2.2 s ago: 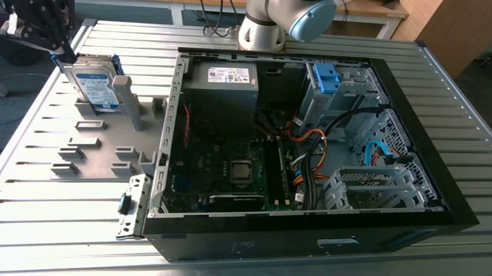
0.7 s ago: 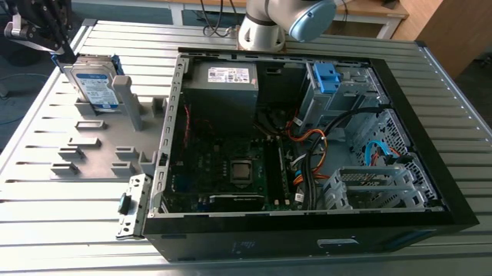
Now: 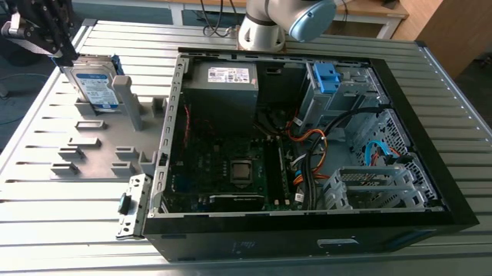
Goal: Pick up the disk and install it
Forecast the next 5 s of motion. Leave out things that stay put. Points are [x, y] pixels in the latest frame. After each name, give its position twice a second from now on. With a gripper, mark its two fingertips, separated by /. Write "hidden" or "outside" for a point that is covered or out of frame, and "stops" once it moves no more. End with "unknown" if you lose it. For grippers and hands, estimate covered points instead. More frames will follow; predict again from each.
gripper: [69, 57]/[66, 62] [72, 53]/[63, 65] [73, 50]/[61, 67] [73, 50]/[61, 67] [73, 51]/[61, 67] [74, 51]/[62, 68] [75, 51]/[63, 68] [76, 50]/[65, 66] stops

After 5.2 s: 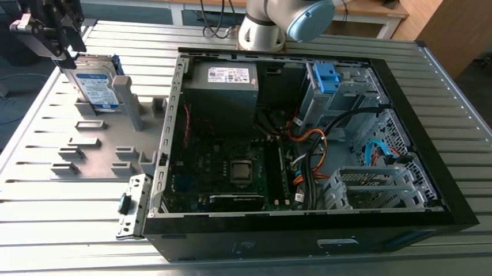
gripper: [79, 49]/[69, 65] [80, 50]/[69, 66] [81, 49]/[71, 65] [85, 44]/[75, 59] [86, 43]/[77, 58] [86, 44]/[77, 59] [86, 46]/[77, 61] [85, 50]/[76, 64] [84, 53]/[76, 68] [85, 57]/[77, 71] [87, 60]/[79, 75]

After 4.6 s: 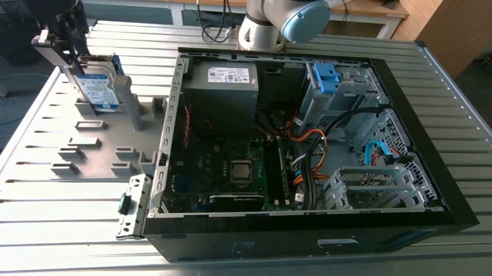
gripper: [86, 57]/[78, 72] [87, 61]/[79, 75] [89, 65]/[81, 79] [90, 66]/[82, 81] [90, 67]/[83, 80] [89, 69]/[84, 78] [89, 69]/[84, 78] stops

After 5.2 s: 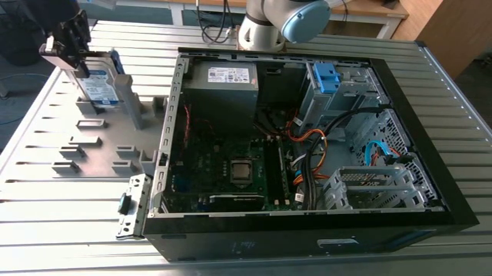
hard disk in blue caddy: [94, 81] [93, 78] [93, 76] [92, 74] [91, 73] [91, 71] [91, 71] [90, 70] stops
gripper: [87, 65]/[82, 74] [86, 63]/[81, 72] [84, 60]/[80, 69] [84, 58]/[79, 68] [83, 57]/[78, 66] [82, 56]/[77, 65] [82, 55]/[77, 64] [81, 54]/[76, 63] stops

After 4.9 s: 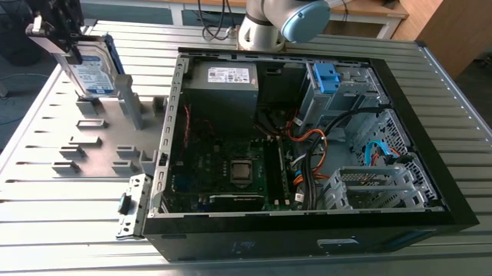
hard disk in blue caddy: [89, 67] [88, 65] [88, 64] [88, 62] [87, 61] [86, 59] [86, 58] [85, 57] [85, 55] stops
gripper: [80, 51]/[75, 60] [79, 50]/[74, 59] [78, 48]/[73, 57] [77, 46]/[72, 55] [76, 44]/[71, 53] [75, 42]/[70, 51] [75, 41]/[69, 50] [74, 40]/[68, 48] [73, 38]/[67, 47] stops

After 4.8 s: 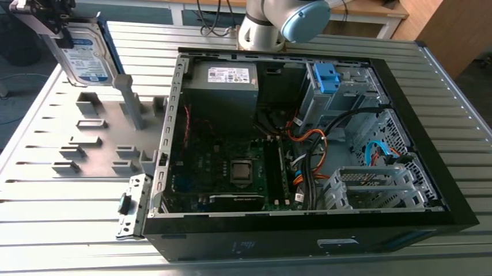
hard disk in blue caddy: [84, 53] [83, 51] [82, 50] [82, 49] [81, 47] [81, 45] [80, 44] [80, 42] [79, 40] stops
gripper: [72, 35]/[66, 44] [71, 33]/[65, 42] [70, 32]/[64, 41] [69, 30]/[63, 39] [68, 29]/[62, 38] [68, 27]/[61, 36] [67, 25]/[60, 34] [65, 23]/[59, 31] [64, 20]/[58, 29] [63, 18]/[57, 27] [62, 16]/[56, 25]

